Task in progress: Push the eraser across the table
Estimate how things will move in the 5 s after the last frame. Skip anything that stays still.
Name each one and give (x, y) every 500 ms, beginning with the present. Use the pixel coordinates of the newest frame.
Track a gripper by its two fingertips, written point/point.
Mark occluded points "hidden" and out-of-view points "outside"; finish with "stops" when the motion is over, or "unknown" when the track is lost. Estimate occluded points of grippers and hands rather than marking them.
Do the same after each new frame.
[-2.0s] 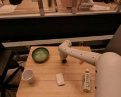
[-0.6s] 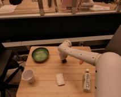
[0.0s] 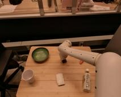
black eraser: (63, 59) (63, 59) (63, 59) (63, 58) (62, 58) (62, 58) (62, 58) (62, 58) stops
robot's right gripper: (64, 61)/(61, 57) (65, 64)/(60, 55) (65, 64)/(60, 54) (65, 63)/(60, 54) (65, 63)/(60, 55) (64, 60)/(62, 58) (63, 60)/(62, 59) (61, 60)/(61, 59) stops

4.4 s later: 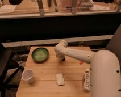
black eraser: (61, 57) (61, 57) (62, 56) (62, 56) (62, 56) (63, 55) (63, 55) (63, 55) (63, 54) stops
robot's right gripper: (60, 60)/(60, 59) (61, 59)/(60, 59) (60, 59)/(60, 59) (60, 59)/(60, 59) (60, 59)/(60, 59) (62, 58)/(61, 58) (65, 55)/(64, 55) (67, 54)/(66, 54) (67, 54)/(66, 53) (66, 53)/(65, 53) (65, 53)/(65, 53)

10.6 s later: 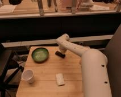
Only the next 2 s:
black eraser: (60, 55) (58, 55) stops
robot's right gripper: (63, 54)/(63, 53) (61, 54)/(61, 54) (59, 54)/(59, 54) (61, 55)/(60, 54) (60, 55)/(60, 55)

